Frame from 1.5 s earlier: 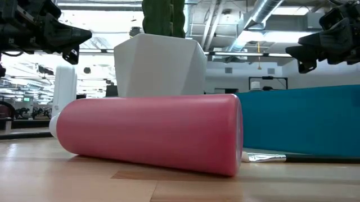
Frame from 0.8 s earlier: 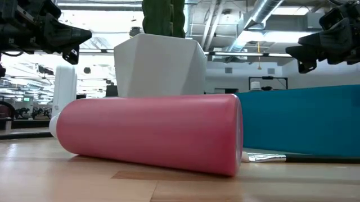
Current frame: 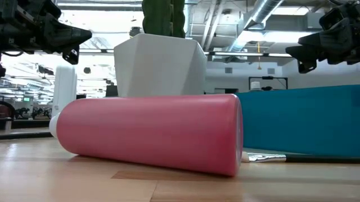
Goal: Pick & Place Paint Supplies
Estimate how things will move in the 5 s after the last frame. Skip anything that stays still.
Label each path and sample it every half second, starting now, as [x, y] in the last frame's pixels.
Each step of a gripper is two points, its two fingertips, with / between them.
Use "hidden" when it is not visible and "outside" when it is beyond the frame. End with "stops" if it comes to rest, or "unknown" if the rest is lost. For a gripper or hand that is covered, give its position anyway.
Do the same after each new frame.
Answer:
robot's left gripper: [91, 35]/[91, 35] [91, 35]/[91, 35] [91, 35]/[91, 35] outside outside outside outside outside outside outside outside
robot's right gripper: [297, 43]/[286, 52] [297, 43]/[286, 52] [297, 43]/[286, 52] [300, 7]/[288, 20] outside outside outside outside outside outside/[251, 0] [243, 40]/[249, 42]

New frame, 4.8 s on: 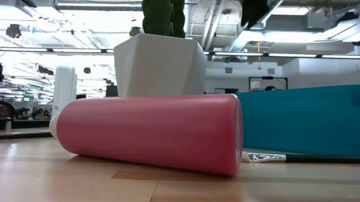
gray paint bottle with label: [255, 107] [255, 107] [255, 107] [255, 107] [255, 107] [256, 107] [256, 107] [256, 107] [264, 104] [274, 84] [286, 68]
robot's right gripper: [243, 28]/[248, 31] [240, 51]/[247, 52] [249, 71]/[259, 72] [251, 81]/[261, 83] [250, 82]/[261, 84] [248, 87]/[259, 89] [249, 88]/[259, 89] [252, 88]/[257, 89] [260, 85]/[265, 86] [271, 64]/[276, 66] [284, 45]/[290, 47]

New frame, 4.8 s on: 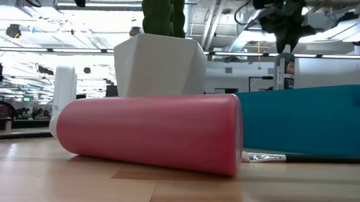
gray paint bottle with label: [284, 74] [290, 58] [303, 63] [305, 74] [306, 86] [309, 94] [311, 96] stops
robot's right gripper: [281, 53]/[286, 55] [286, 34]/[293, 38] [299, 27]/[308, 31] [295, 46]/[303, 47] [296, 54]/[303, 55] [303, 62]/[310, 64] [304, 63]/[311, 66] [299, 58]/[314, 64] outside/[269, 14] outside outside

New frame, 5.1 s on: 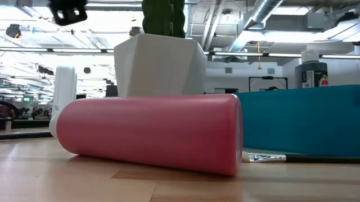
pink paint bottle with white cap: [149, 132] [149, 132] [149, 132] [149, 132] [149, 132] [152, 132] [118, 118] [59, 95] [4, 71] [12, 57] [26, 70]
robot's left gripper: outside outside [62, 100]/[4, 87] [96, 118]/[56, 115] [90, 122]/[57, 121] [90, 124]/[62, 123] [85, 124]/[65, 123] [43, 105]/[18, 95] [16, 13]/outside [23, 14]/outside [41, 11]/outside

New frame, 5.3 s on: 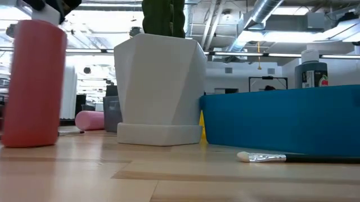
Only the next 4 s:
pink paint bottle with white cap: [35, 77] [60, 81] [60, 81] [60, 81] [62, 82] [56, 57] [48, 26] [87, 13] hidden
robot's left gripper: [63, 26]/[51, 17] [78, 40]/[61, 28] [84, 40]/[58, 19] [81, 42]/[65, 27] [78, 38]/[70, 31] [76, 38]/[68, 30] outside outside outside

